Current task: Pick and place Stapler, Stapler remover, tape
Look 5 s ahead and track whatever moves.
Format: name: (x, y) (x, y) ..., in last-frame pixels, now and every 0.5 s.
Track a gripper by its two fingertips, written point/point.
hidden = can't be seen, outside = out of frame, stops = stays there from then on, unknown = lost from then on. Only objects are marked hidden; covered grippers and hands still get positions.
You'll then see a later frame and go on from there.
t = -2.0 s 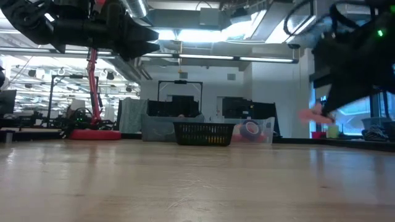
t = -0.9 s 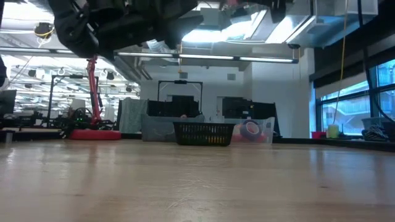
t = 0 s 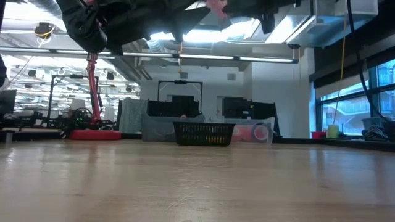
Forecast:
robot's left gripper: (210, 9)/outside (212, 9)/outside (211, 5)/(211, 3) (211, 5)/(211, 4) (212, 21)/(212, 20) (184, 102)/(184, 102) (169, 124)/(169, 125) (169, 118)/(172, 121) (194, 58)/(192, 48) (139, 40)/(130, 26) (120, 88)/(115, 82)
robot's right gripper: (224, 11)/(224, 11) (219, 17)/(219, 17) (219, 15)/(219, 15) (219, 15)/(219, 16) (268, 49)/(271, 51) (278, 67)/(280, 68) (275, 74)/(278, 74) (276, 74)/(278, 74) (278, 69)/(281, 69) (281, 61)/(282, 62) (278, 58)/(280, 60)

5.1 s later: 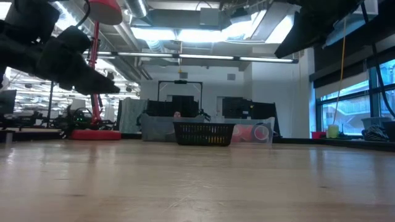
robot's left gripper: (119, 92)/(115, 86) (112, 86)/(109, 82) (109, 75)/(107, 73) (110, 70)/(113, 66) (102, 70)/(106, 66) (102, 70)/(107, 66) (102, 70)/(107, 66) (102, 70)/(107, 66) (102, 69)/(106, 66) (104, 54)/(107, 48) (101, 50)/(94, 46)
robot's right gripper: (277, 56)/(278, 58) (279, 80)/(279, 80) (276, 81)/(276, 81) (270, 83)/(270, 83) (269, 83)/(269, 83) (295, 54)/(295, 54) (306, 58)/(305, 58) (304, 66)/(303, 67) stops

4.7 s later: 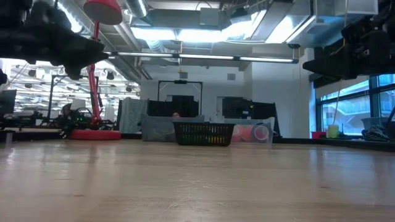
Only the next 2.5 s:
robot's left gripper: (109, 56)/(107, 49) (100, 50)/(92, 45) stops

